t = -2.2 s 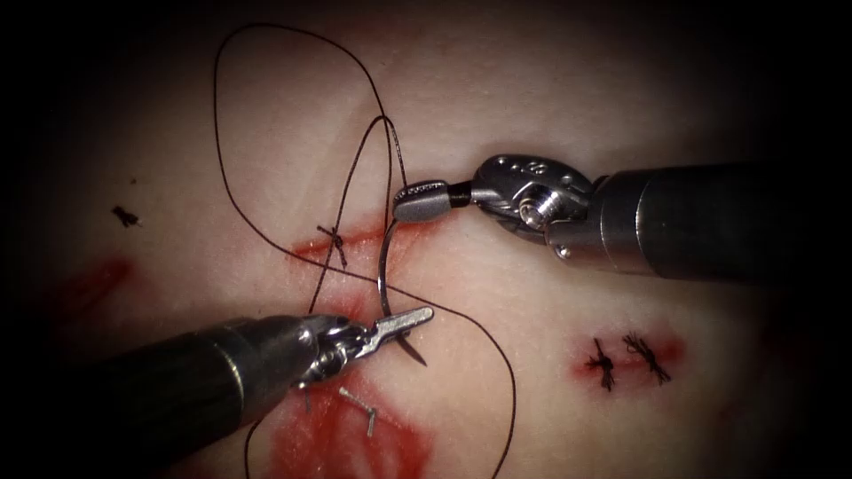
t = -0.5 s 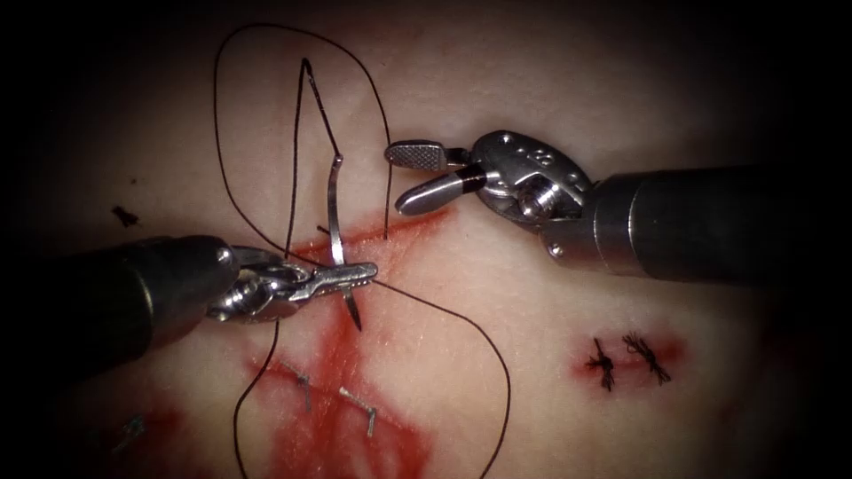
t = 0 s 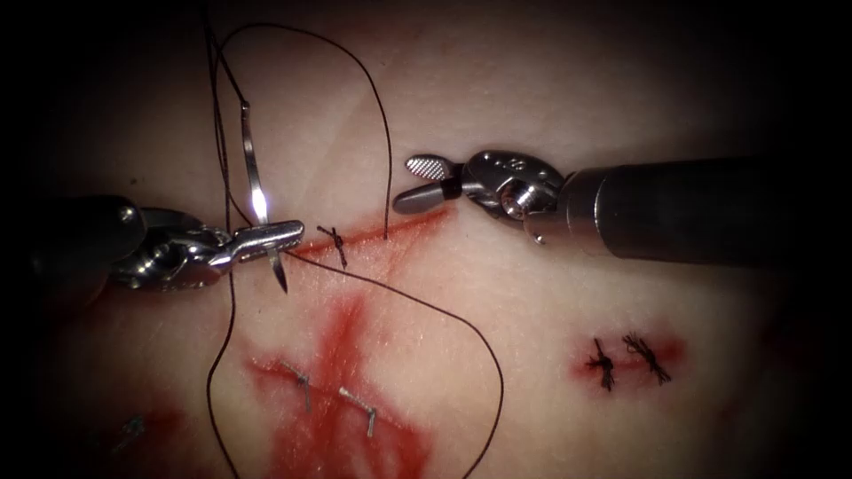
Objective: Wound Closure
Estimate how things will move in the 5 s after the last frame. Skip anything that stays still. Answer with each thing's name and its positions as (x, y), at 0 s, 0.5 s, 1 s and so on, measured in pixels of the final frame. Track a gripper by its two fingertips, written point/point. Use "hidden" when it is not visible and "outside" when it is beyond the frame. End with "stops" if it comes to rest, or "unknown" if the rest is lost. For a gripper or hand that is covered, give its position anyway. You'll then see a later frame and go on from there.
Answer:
curved metal suture needle: (257, 200) (257, 205) (255, 204) (247, 197) (244, 195) (250, 197) (281, 208) (333, 217) (358, 235) (368, 247) (375, 254)
black suture thread: (319, 262) (319, 263) (325, 263) (367, 251) (401, 246) (408, 246) (419, 246) (431, 247) (436, 249) stops
left gripper: (301, 225)/(301, 237) (300, 232)/(300, 242) (298, 229)/(298, 240) (292, 224)/(292, 236) (290, 221)/(290, 233) (298, 224)/(298, 235) (326, 233)/(326, 245) (374, 244)/(374, 254) (398, 258)/(397, 268) (407, 266)/(407, 275) (414, 272)/(413, 281)
right gripper: (407, 164)/(393, 206) (389, 157)/(359, 194) (417, 156)/(414, 163) (578, 126)/(575, 134) outside outside (652, 88)/(636, 144) (508, 147)/(523, 216) (425, 165)/(445, 228) (363, 165)/(372, 219) (335, 183)/(339, 230)

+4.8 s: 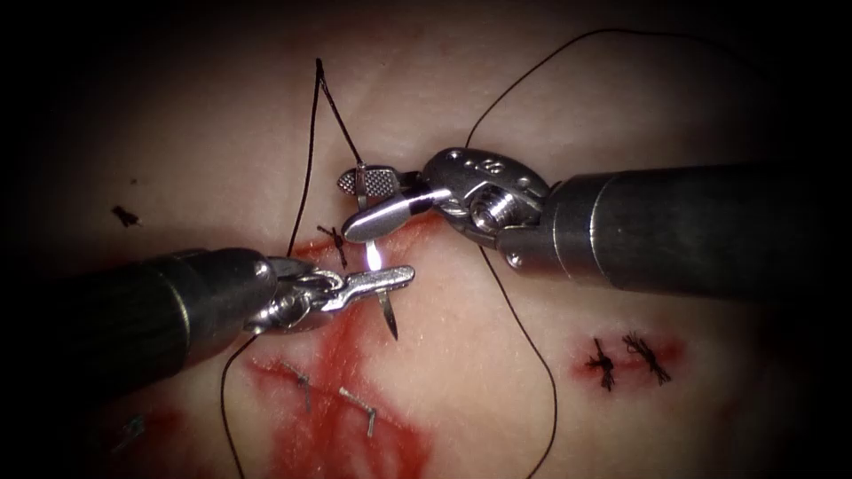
curved metal suture needle: (373, 251) (378, 257) (397, 247) (402, 229) (398, 205) (394, 182) (393, 185) (397, 195) (405, 204) (414, 206) (403, 220)
black suture thread: (439, 253) (439, 253) (441, 255) (443, 258) (444, 262) (446, 265) (446, 268) (446, 271) stops
left gripper: (411, 270)/(411, 279) (418, 275)/(417, 283) (397, 253)/(400, 300) (391, 242)/(397, 303) (395, 240)/(404, 298) (399, 239)/(411, 294) (401, 250)/(411, 294) (402, 262)/(410, 297) (401, 266)/(407, 299) (395, 262)/(402, 295) (393, 261)/(399, 294)
right gripper: (337, 181)/(343, 233) (332, 186)/(333, 225) (349, 193)/(349, 219) (354, 183)/(354, 205) (352, 163)/(352, 185) (349, 142)/(350, 165) (349, 144)/(350, 166) (351, 151)/(352, 172) (359, 156)/(357, 174) (370, 157)/(369, 177) (361, 172)/(361, 190)

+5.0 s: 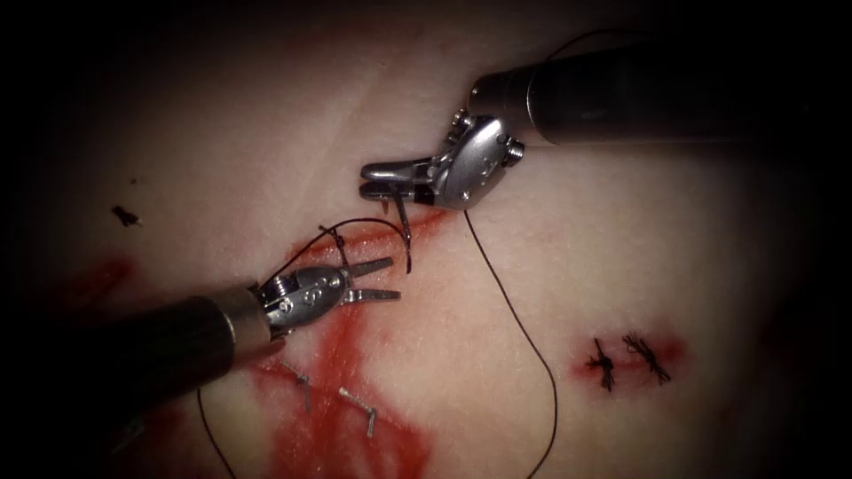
curved metal suture needle: (403, 220) (399, 232) (395, 242) (387, 243) (391, 243) (392, 252) (389, 258) (390, 254) (394, 257) stops
left gripper: (393, 261)/(399, 294) (386, 258)/(393, 292) (381, 255)/(387, 290) (374, 257)/(381, 290) (376, 255)/(383, 289) (374, 255)/(382, 288) (373, 255)/(380, 287) stops
right gripper: (361, 172)/(361, 190) (360, 187)/(359, 205) (359, 200)/(358, 217) (355, 205)/(354, 225) (360, 207)/(358, 227) (359, 216)/(357, 238) (359, 218)/(358, 240) (362, 213)/(360, 233) (366, 214)/(365, 234) stops

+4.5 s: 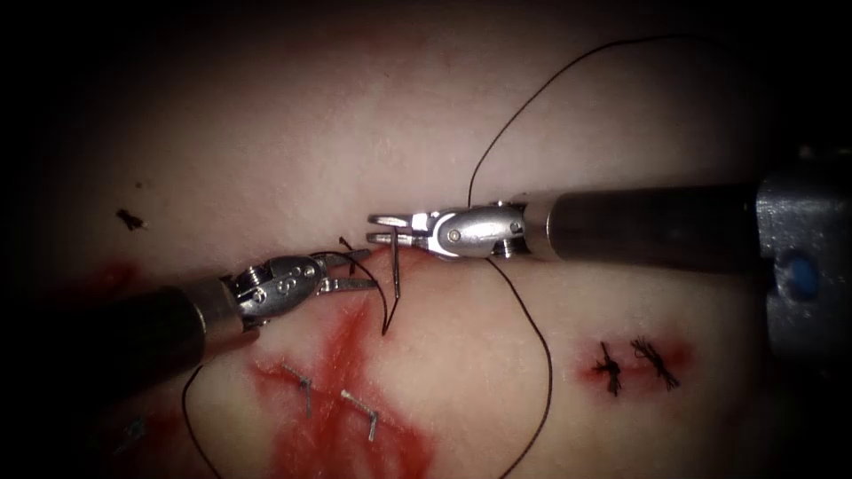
curved metal suture needle: (395, 261) (394, 261) (393, 261) (392, 260) (407, 264) (404, 256) (398, 247) stops
right gripper: (369, 220)/(367, 238) (369, 220)/(367, 239) (370, 221)/(367, 239) (370, 221)/(367, 239) (383, 223)/(392, 247) (402, 211)/(414, 253) (410, 205)/(421, 259) (399, 209)/(406, 262) (389, 202)/(392, 254) (382, 200)/(382, 243) (377, 199)/(376, 241)

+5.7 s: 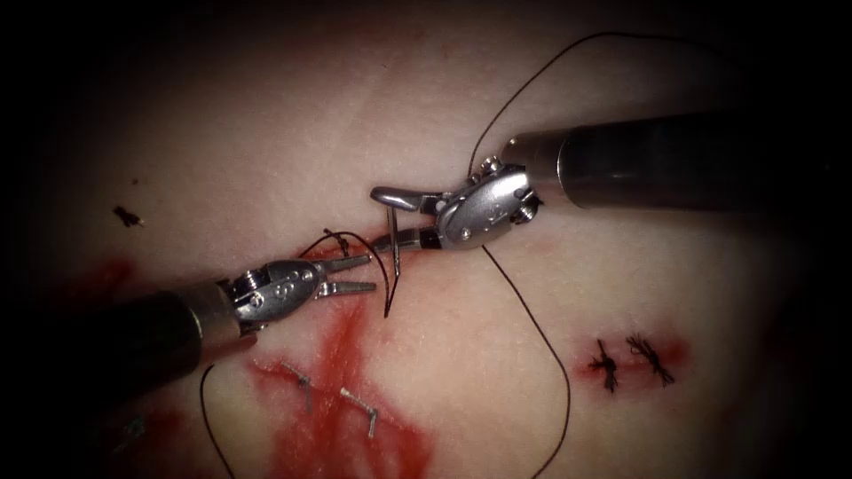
curved metal suture needle: (394, 242) (396, 234) (397, 228) (397, 226) (397, 223) (393, 220) (390, 218) (386, 222) (382, 230) (382, 229) (388, 232)
black suture thread: (450, 285) (451, 277) (452, 273) (453, 272) (454, 272) (453, 269) (452, 265) stops
left gripper: (369, 258)/(375, 287) (379, 258)/(385, 287) (387, 260)/(394, 289) (393, 263)/(400, 292) (400, 267)/(406, 295) (397, 272)/(403, 301) (388, 277)/(391, 305) (383, 281)/(386, 309) stops
right gripper: (371, 193)/(373, 246) (371, 193)/(370, 225) (370, 192)/(369, 211) (371, 190)/(369, 210) (372, 188)/(370, 208) (371, 187)/(368, 207) (370, 180)/(366, 201) (367, 178)/(363, 200) (358, 189)/(354, 212) (359, 184)/(355, 205) (367, 195)/(363, 210)

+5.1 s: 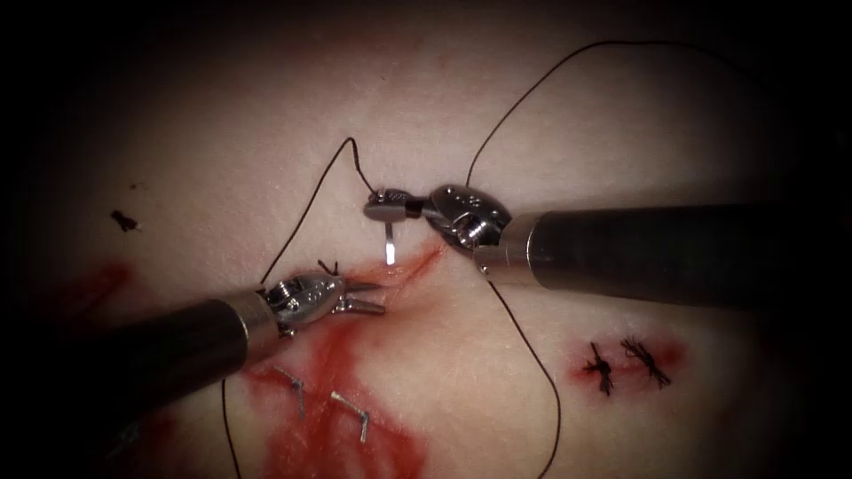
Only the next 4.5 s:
curved metal suture needle: (389, 233) (389, 228) (390, 224) (383, 226) (360, 226) (351, 245) (349, 243) (348, 227) stops
black suture thread: (447, 259) (447, 255) (446, 253) (441, 256) (428, 264) (425, 276) stops
right gripper: (367, 197)/(363, 210) (367, 200)/(366, 210) (367, 207)/(368, 213) (366, 220)/(367, 227) (362, 250)/(363, 257) (368, 250)/(369, 264) (380, 228)/(378, 260) (370, 211)/(369, 256) (341, 206)/(346, 253) (312, 201)/(323, 251)

